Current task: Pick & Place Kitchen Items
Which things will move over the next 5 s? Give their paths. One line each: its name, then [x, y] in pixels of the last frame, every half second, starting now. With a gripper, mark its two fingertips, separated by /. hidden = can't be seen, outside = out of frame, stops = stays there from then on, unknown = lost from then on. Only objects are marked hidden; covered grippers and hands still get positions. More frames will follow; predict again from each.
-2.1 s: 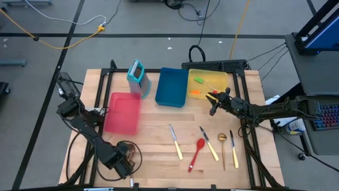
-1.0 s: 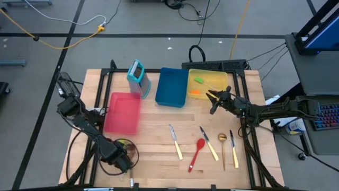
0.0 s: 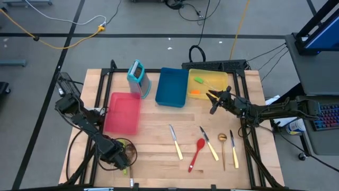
green silicone brush: hidden hidden [111, 167] [111, 167] [111, 167] hidden hidden hidden [114, 163] [118, 163] [119, 162]
robot's left gripper: [110, 160]/[116, 163] [110, 158]/[116, 161] [112, 157]/[119, 160] [115, 157]/[118, 158] [117, 156]/[119, 157] [122, 149]/[125, 150] [116, 153]/[119, 154] [113, 156]/[120, 158] [106, 159]/[112, 161] [113, 156]/[117, 157] [125, 158]/[129, 159]

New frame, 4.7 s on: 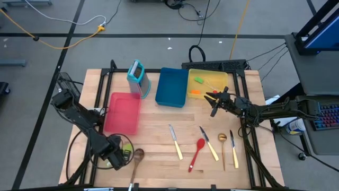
green silicone brush: [119, 162] [119, 162] [119, 162] [119, 162] [119, 162] [119, 162] [120, 161] [128, 156] [144, 141] [161, 123] [175, 110]
light green spoon: [118, 157] [117, 155] [115, 152] stops
robot's left gripper: [113, 155]/[117, 156] [122, 158]/[127, 159] [112, 152]/[116, 153] [117, 154]/[121, 155] [114, 152]/[122, 154] [116, 154]/[124, 155] [122, 152]/[125, 152] [132, 145]/[134, 146] [142, 136]/[143, 136] [166, 120]/[167, 120] [183, 104]/[183, 105]
robot's right gripper: [204, 95]/[206, 93] [204, 95]/[206, 93] [204, 95]/[206, 93] [204, 95]/[206, 93] [204, 95]/[206, 93] [204, 95]/[206, 93] [204, 95]/[206, 93] [204, 95]/[206, 93] [205, 95]/[206, 93] [204, 95]/[206, 93] [199, 102]/[200, 99]

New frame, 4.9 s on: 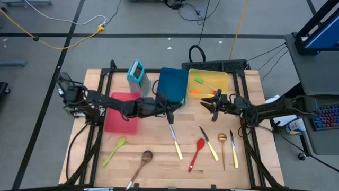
green silicone brush: [174, 109] [176, 111] [177, 112] [179, 114] [180, 114] [182, 113] [182, 113] [182, 114] [182, 115] [181, 115] [180, 118]
robot's left gripper: [181, 103]/[182, 104] [188, 108]/[188, 109] [188, 110]/[188, 110] [188, 111]/[188, 112] [186, 108]/[188, 112] [182, 109]/[184, 114] [184, 112]/[186, 117] [185, 111]/[186, 116] [184, 113]/[186, 118] [184, 117]/[184, 117] [181, 120]/[181, 120]
robot's right gripper: [201, 102]/[201, 99] [192, 110]/[192, 107] [186, 113]/[185, 110] [186, 112]/[186, 111] [186, 110]/[186, 109] [188, 109]/[188, 108] [188, 109]/[188, 108] [188, 111]/[188, 110] stops

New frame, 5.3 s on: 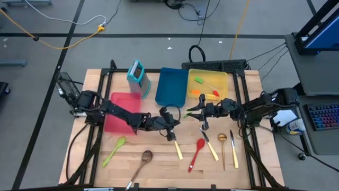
green silicone brush: [178, 121] [178, 120] [178, 119] [177, 119] [177, 118] [205, 98] [217, 88] [217, 87] [215, 90] stops
robot's left gripper: [180, 122]/[180, 123] [180, 120]/[180, 121] [182, 119]/[182, 119] [183, 118]/[183, 118] [183, 115]/[184, 118] [181, 123]/[182, 125] [181, 127]/[181, 129] [180, 126]/[181, 128] [181, 126]/[181, 128] [180, 123]/[181, 125] [178, 129]/[179, 132]
robot's right gripper: [187, 113]/[187, 110] [187, 114]/[187, 114] [187, 114]/[187, 114] [187, 115]/[187, 115] [187, 115]/[187, 115] [200, 98]/[200, 98] [213, 81]/[213, 81] [212, 78]/[212, 78] [211, 79]/[214, 78] [205, 79]/[207, 77] [197, 92]/[198, 88]

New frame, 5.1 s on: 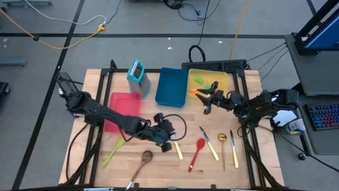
wooden spoon: [140, 168] [140, 168] [140, 168] [140, 168] [139, 168] [139, 167] [149, 158] [150, 136] [136, 114] [130, 114] [123, 114]
robot's left gripper: [175, 130]/[176, 133] [160, 137]/[162, 142] [145, 162]/[149, 166] [140, 171]/[143, 174] [141, 165]/[144, 169] [137, 166]/[140, 169] [144, 163]/[144, 164] [156, 135]/[156, 136] [136, 110]/[137, 111] [127, 113]/[128, 114] [122, 112]/[123, 113]
robot's right gripper: [195, 94]/[197, 90] [192, 104]/[193, 97] stops

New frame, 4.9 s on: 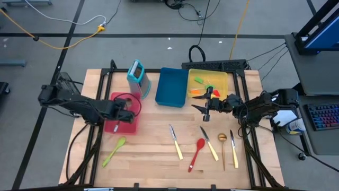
light green spoon: [114, 151] [114, 151] [114, 151] [114, 151] [114, 151] [114, 151] [114, 151] [114, 151] [114, 151] [118, 152] [123, 152]
robot's left gripper: [123, 113]/[124, 113] [127, 110]/[128, 110] [128, 111]/[132, 113] [131, 114]/[133, 116] [125, 138]/[126, 139] [114, 148]/[117, 150] [112, 146]/[116, 149] [114, 146]/[118, 149] [111, 145]/[115, 148] [117, 149]/[118, 149] [127, 147]/[127, 147]

